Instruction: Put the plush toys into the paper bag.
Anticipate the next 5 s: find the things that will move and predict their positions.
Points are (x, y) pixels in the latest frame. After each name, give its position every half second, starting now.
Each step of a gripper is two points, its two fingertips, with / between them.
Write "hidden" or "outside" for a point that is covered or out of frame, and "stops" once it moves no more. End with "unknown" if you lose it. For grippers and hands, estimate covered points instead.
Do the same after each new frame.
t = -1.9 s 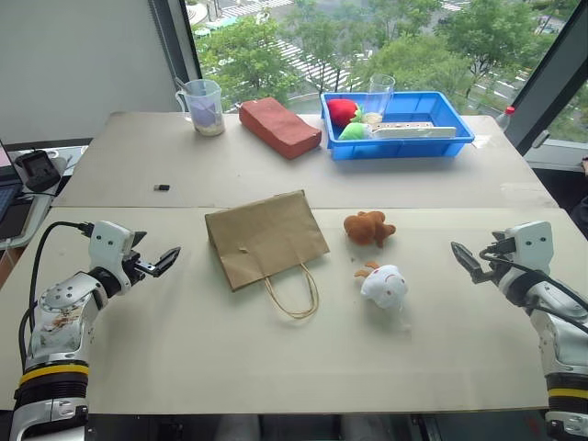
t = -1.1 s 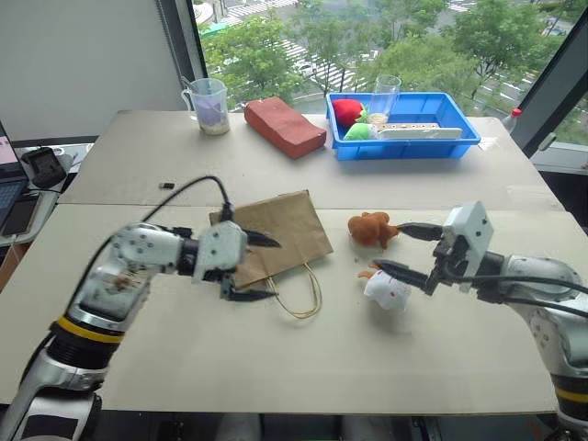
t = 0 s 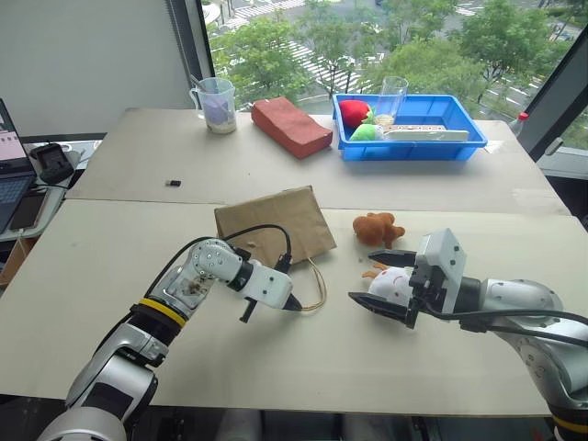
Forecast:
brown paper bag: (275, 235) (274, 233) (271, 231) (255, 236) (243, 218) (229, 222) (236, 233) (239, 234) (238, 232) (238, 210) (236, 227)
left gripper: (302, 309)/(300, 310) (305, 280)/(303, 283) (307, 243)/(305, 246) (310, 231)/(307, 235) (266, 133)/(266, 137) (252, 121)/(253, 126) (272, 139)/(273, 143) (293, 156)/(294, 160) (285, 147)/(286, 151) (263, 75)/(264, 80) (281, 130)/(281, 135)
right gripper: (368, 255)/(348, 294) (367, 257)/(348, 294) (299, 252)/(297, 255) (272, 251)/(269, 255) (273, 249)/(271, 253) (275, 247)/(273, 250) (288, 250)/(287, 254) (259, 254)/(257, 257) (265, 258)/(263, 262) (272, 254)/(270, 257) (273, 241)/(271, 244)

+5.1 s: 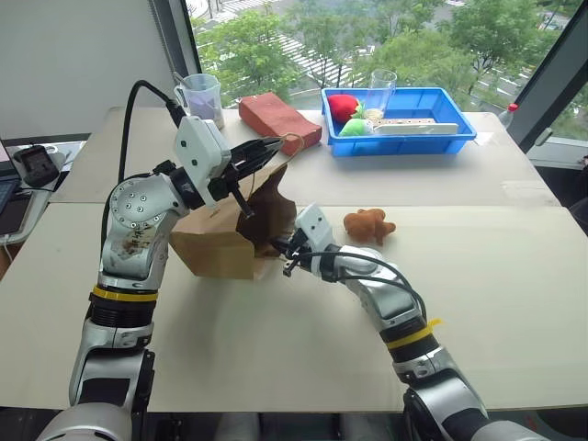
white plush toy: hidden (385, 286) (385, 284) (376, 274) (365, 265) (361, 274) (370, 266) (369, 255) (334, 220) hidden hidden
left gripper: (283, 138)/(283, 142) (290, 162)/(291, 166) (294, 175)/(295, 178) (296, 176)/(297, 180) (296, 176)/(297, 180) (296, 176)/(297, 180) (296, 176)/(297, 180) (296, 176)/(297, 180) (298, 176)/(298, 180) (301, 175)/(301, 179) (304, 174)/(304, 177)
right gripper: (273, 239)/(271, 243) (293, 210)/(288, 218) (395, 265)/(376, 290) (392, 279)/(386, 292) (387, 272)/(385, 276) (388, 254)/(385, 258) (378, 253)/(366, 268) (373, 247)/(358, 271) (330, 219)/(324, 227) (306, 218)/(294, 234) (282, 217)/(264, 241)

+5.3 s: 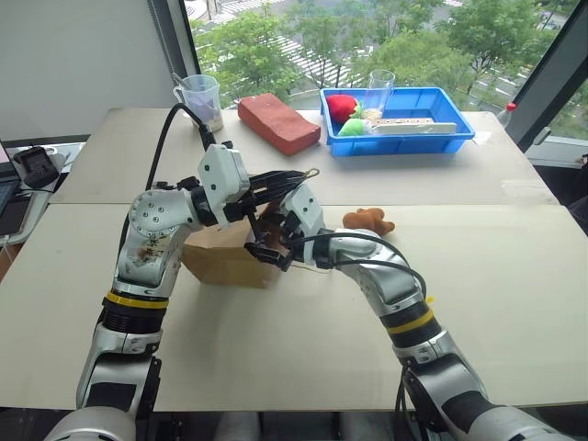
brown paper bag: (238, 234) (239, 234) (240, 233) (241, 232) (242, 231) (242, 232) (241, 233) (241, 233) (256, 228) (283, 218) (272, 220)
brown plush toy: (371, 228) (367, 225) (363, 221) hidden hidden hidden (270, 235) (272, 236) (284, 224) (305, 203) (281, 216)
left gripper: (306, 173)/(306, 176) (306, 174)/(306, 177) (306, 174)/(306, 177) (309, 172)/(309, 176) (315, 172)/(315, 176) (317, 172)/(317, 176) (314, 172)/(314, 176) (312, 172)/(312, 175) (311, 151)/(311, 155) (316, 108)/(316, 113) (312, 130)/(312, 135)
right gripper: (266, 216)/(244, 245) (308, 216)/(291, 239) (355, 216)/(343, 229) (336, 218)/(330, 225) (289, 215)/(282, 224) (273, 209)/(261, 226) (307, 218)/(289, 247) (324, 245)/(313, 265) (324, 229)/(321, 232) (333, 185)/(330, 189) (296, 196)/(293, 201)

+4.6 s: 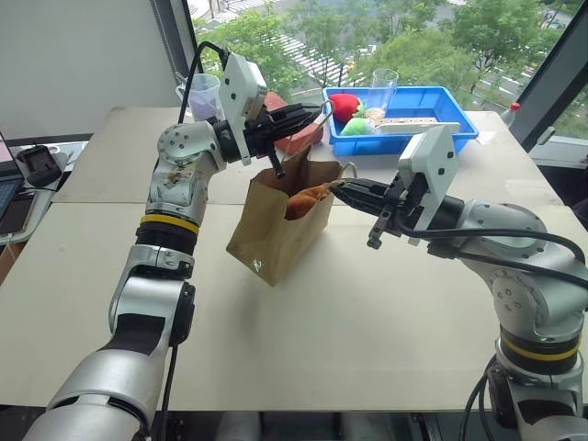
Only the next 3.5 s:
brown paper bag: (283, 216) (270, 221) (260, 221) (266, 228) (272, 230) (277, 230) (281, 231) (287, 231)
brown plush toy: (306, 203) (281, 216) hidden (266, 225) (272, 226) (277, 226) hidden hidden
left gripper: (322, 107)/(322, 111) (307, 135)/(307, 140) (282, 160)/(282, 165) (252, 164)/(270, 194) (223, 214)/(249, 250) (230, 227)/(262, 263) (254, 231)/(275, 250) (266, 232)/(272, 237)
right gripper: (331, 183)/(328, 187) (292, 195)/(290, 200) (275, 189)/(273, 194) (285, 191)/(280, 208) (304, 184)/(298, 228) (308, 166)/(305, 222) (299, 150)/(296, 211) (304, 137)/(301, 200)

